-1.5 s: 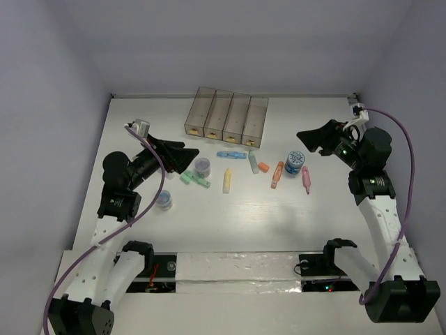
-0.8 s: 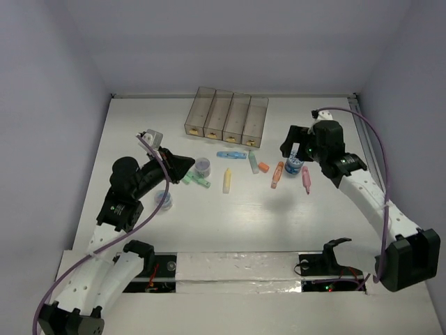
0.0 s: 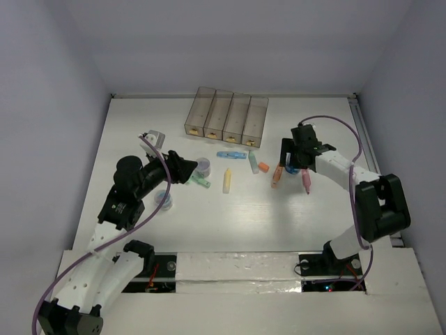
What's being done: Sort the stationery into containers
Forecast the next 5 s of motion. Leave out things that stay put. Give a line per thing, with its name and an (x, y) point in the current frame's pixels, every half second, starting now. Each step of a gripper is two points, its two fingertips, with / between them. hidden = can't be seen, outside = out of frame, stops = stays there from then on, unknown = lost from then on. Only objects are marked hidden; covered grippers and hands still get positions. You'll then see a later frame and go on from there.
blue jar with patterned lid: (295, 162) (284, 140) (274, 119) (261, 105) (256, 102) (257, 107) stops
robot's left gripper: (184, 158)/(196, 162) (183, 158)/(196, 162) (183, 158)/(195, 162) (181, 157)/(194, 160) (181, 157)/(193, 160) (181, 157)/(193, 160) (178, 156)/(190, 158) (156, 150)/(159, 150) (125, 147)/(142, 143) (128, 149)/(146, 144) (128, 149)/(150, 145)
robot's right gripper: (285, 163)/(307, 165) (287, 157)/(303, 158) (284, 129)/(300, 131) (253, 95)/(268, 94) (252, 95)/(267, 92) (252, 106)/(267, 103) (251, 97)/(264, 95) (189, 156)/(195, 150) (161, 208)/(170, 188) (162, 208)/(171, 189) (159, 206)/(167, 192)

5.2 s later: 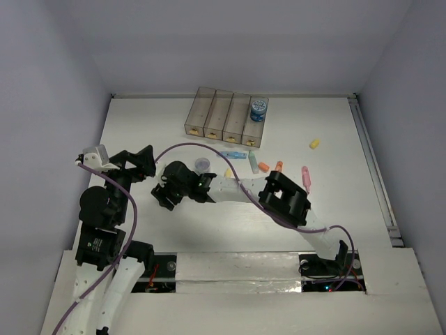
clear tub with bluish contents: (163, 200) (214, 124) (239, 95) (239, 104) (239, 110) (239, 110) (239, 110) (239, 110) (239, 110) hidden hidden
clear tub with purple contents: (202, 167) (202, 167) (202, 167) (202, 167) (202, 167) (202, 167) (202, 167) (203, 162) (209, 147) (237, 111) (234, 117)
robot's left gripper: (127, 149)/(151, 144) (129, 149)/(154, 145) (133, 149)/(160, 145) (138, 147)/(165, 145) (138, 147)/(165, 145) (137, 148)/(164, 145) (138, 149)/(165, 147) (140, 149)/(167, 148) stops
robot's right gripper: (160, 204)/(167, 192) (185, 125)/(197, 118) (232, 96)/(244, 94) (233, 101)/(245, 98) (228, 103)/(247, 98) (191, 144)/(208, 133) (197, 172)/(214, 162) (197, 167)/(209, 160) (202, 146)/(214, 140) (232, 96)/(246, 94) (229, 116)/(241, 113)

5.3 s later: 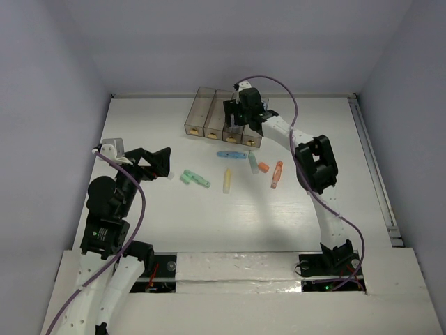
yellow highlighter: (226, 181) (226, 181) (226, 181) (226, 181) (228, 180) (227, 155) (218, 140) (196, 145) (190, 146) (187, 147) (185, 149)
robot's left gripper: (143, 147)/(170, 147) (143, 147)/(170, 147) (141, 147)/(167, 147) (143, 148)/(169, 148) (145, 149)/(170, 149) (156, 149)/(179, 150) (178, 155)/(197, 159) (183, 154)/(199, 158) (186, 155)/(196, 157) (186, 156)/(189, 156) (188, 157)/(191, 158)
robot's right gripper: (227, 119)/(244, 115) (223, 114)/(231, 112) (217, 172)/(219, 171) (220, 177)/(233, 173) (226, 177)/(234, 175) (228, 170)/(233, 169) (215, 128)/(220, 127) (192, 143)/(196, 142) (182, 145)/(185, 143) (179, 147)/(189, 144) (273, 125)/(275, 126)

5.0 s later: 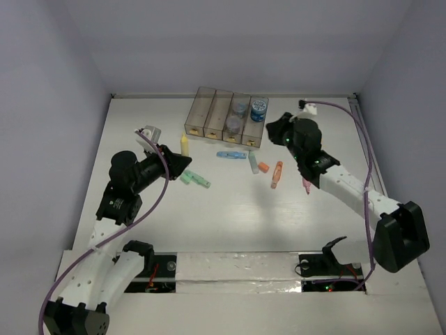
yellow highlighter cap: hidden hidden (314, 144) (314, 145) hidden (232, 193) hidden hidden hidden hidden hidden
robot's right gripper: (266, 125)/(267, 125) (311, 149)/(324, 158) (308, 144)/(321, 151) (313, 145)/(317, 147) (265, 142)/(270, 142) (233, 198)/(237, 195) (233, 202)/(245, 194) (214, 216)/(223, 209) (219, 206)/(229, 200) (227, 199)/(242, 192) (227, 194)/(244, 187)

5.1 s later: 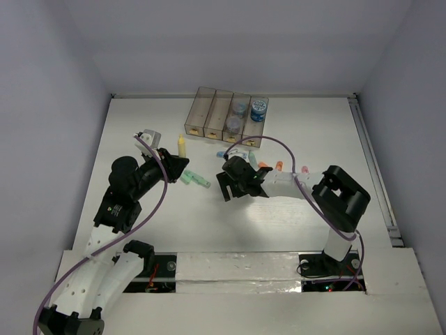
robot's right gripper: (226, 193)/(244, 186) (230, 201)/(248, 194) (222, 198)/(239, 191) (220, 192)/(236, 185) (224, 187)/(234, 182) (227, 183)/(231, 181) (218, 137)/(223, 137) (194, 104)/(199, 104) (179, 116)/(184, 115) (180, 117)/(184, 116) (177, 124)/(182, 123)

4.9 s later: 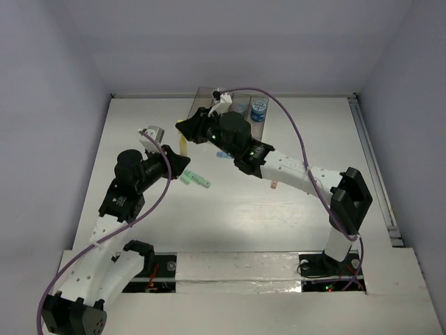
yellow highlighter: (183, 148) (181, 147) (180, 149) (180, 150) (180, 152) (182, 160) (184, 167) (185, 174) (183, 175) (188, 166) (206, 128)
yellow highlighter cap: (180, 126) (179, 127) (178, 131) (178, 134) (178, 139) (181, 147) (184, 155) (185, 162) (183, 164) (188, 154) (209, 113)
robot's left gripper: (186, 157)/(189, 158) (184, 157)/(187, 158) (183, 157)/(186, 158) (183, 157)/(185, 158) (182, 160)/(185, 161) (184, 166)/(187, 167) (186, 178)/(188, 178) (185, 183)/(188, 184) (183, 186)/(186, 186) (184, 178)/(187, 179) (172, 152)/(193, 158)
robot's right gripper: (177, 123)/(182, 122) (175, 126)/(180, 125) (174, 130)/(179, 130) (173, 132)/(178, 131) (172, 138)/(176, 137) (177, 146)/(180, 144) (181, 159)/(185, 157) (183, 166)/(186, 164) (179, 170)/(182, 169) (182, 161)/(185, 160) (205, 115)/(208, 116)

